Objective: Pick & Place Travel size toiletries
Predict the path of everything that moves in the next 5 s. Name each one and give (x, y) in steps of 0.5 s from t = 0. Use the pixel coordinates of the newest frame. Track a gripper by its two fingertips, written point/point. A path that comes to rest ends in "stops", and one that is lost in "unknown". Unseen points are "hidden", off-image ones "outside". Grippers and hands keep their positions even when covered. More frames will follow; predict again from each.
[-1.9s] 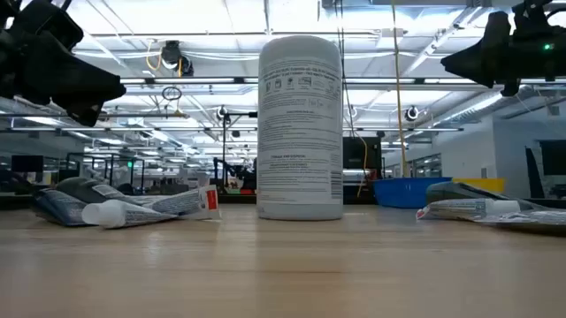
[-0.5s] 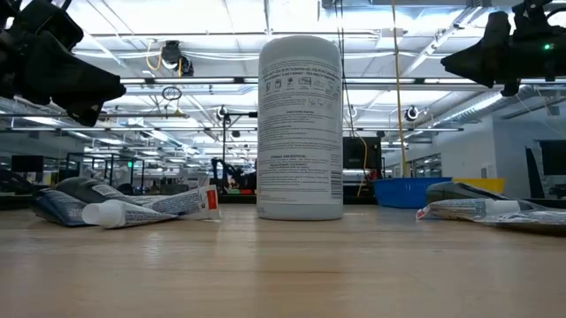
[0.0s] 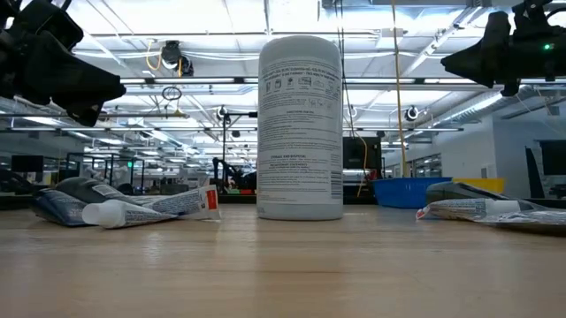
gray toiletry tube: (472, 196) (472, 196) (472, 196) (472, 196) (472, 196) (472, 196) (472, 196) (472, 196) (472, 196) (478, 197) (490, 198)
robot's left gripper: (123, 87)/(115, 78) (138, 70)/(133, 63) (148, 51)/(146, 43) (156, 55)/(156, 47) (157, 35)/(155, 25) (156, 29)/(154, 19) stops
robot's right gripper: (441, 75)/(444, 79) (441, 74)/(445, 78) (441, 39)/(440, 49) (393, 61)/(395, 70) (413, 110)/(417, 115) (442, 125)/(446, 128) (454, 144)/(462, 148) (452, 165)/(462, 168) (443, 174)/(454, 176) (452, 197)/(463, 198) (461, 212)/(471, 212)

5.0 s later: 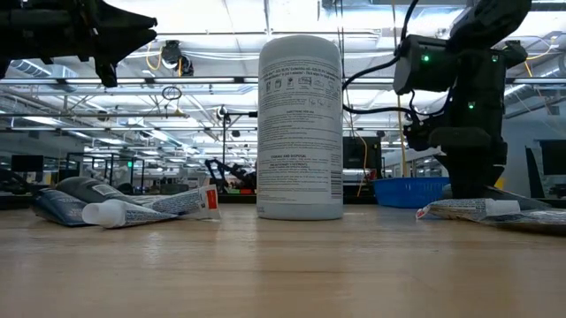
gray toiletry tube: (490, 198) (482, 188) (427, 133) (367, 48) hidden hidden hidden hidden hidden hidden hidden
robot's left gripper: (157, 30)/(154, 21) (157, 31)/(154, 21) (157, 31)/(155, 22) (158, 31)/(155, 20) (203, 8)/outside outside outside outside outside outside outside
robot's right gripper: (461, 212)/(471, 212) (451, 208)/(461, 208) (388, 115)/(397, 125) (339, 10)/(344, 29) outside outside outside outside outside outside outside

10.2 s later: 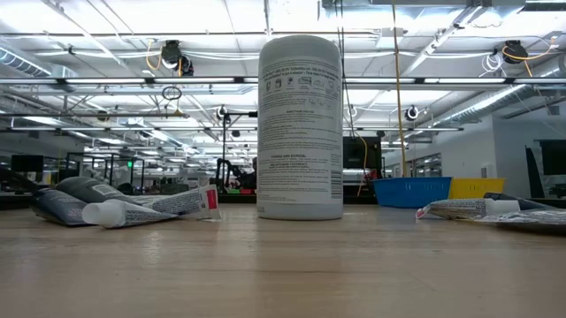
gray toiletry tube with barcode: (96, 193) (96, 193) (96, 193) (96, 193) (98, 194) (105, 194) (127, 194) (143, 194) (151, 196) (157, 198) (155, 188)
toothpaste tube with white cap: (126, 214) (126, 214) (126, 214) (126, 214) (126, 214) (126, 214) (126, 214) (126, 214) (122, 213) (116, 212) (109, 213)
toothpaste tube with red end: (180, 204) (180, 204) (180, 204) (180, 204) (179, 204) (176, 204) (187, 205) (196, 205) (202, 204) (207, 204) (209, 204)
robot's left gripper: outside outside (74, 142)/(47, 140) (91, 151)/(68, 153) (93, 155)/(67, 157) (90, 188)/(60, 196) (109, 202)/(79, 210) (123, 205)/(93, 213) (133, 204)/(104, 214) (139, 216)/(109, 224) (126, 217)/(99, 221)

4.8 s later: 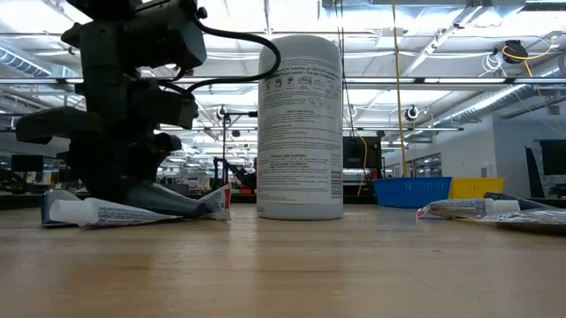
gray toiletry tube with barcode: (159, 198) (149, 173) (82, 113) (42, 78) hidden hidden hidden hidden hidden hidden hidden
robot's left gripper: (126, 226)/(99, 232) (122, 187)/(98, 188) (62, 127)/(31, 112) outside outside outside outside outside outside outside outside

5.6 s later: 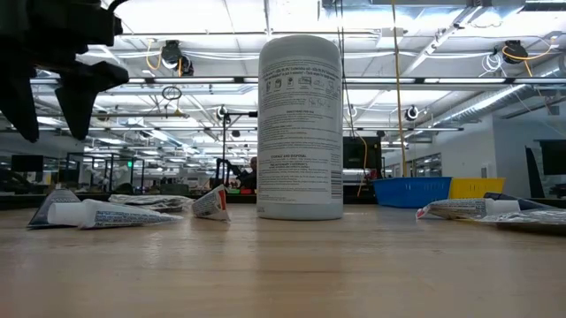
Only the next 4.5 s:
dark blue toiletry tube: (57, 209) (57, 209) (57, 209) (62, 208) (66, 203) (89, 174) (112, 145) (157, 67) hidden hidden
robot's left gripper: (78, 143)/(32, 142) (78, 170)/(32, 174) (74, 198)/(24, 206) (78, 211)/(25, 221) (70, 214)/(24, 221) (59, 214)/(35, 218) (94, 160)/(77, 162) (167, 51)/(159, 44) outside outside

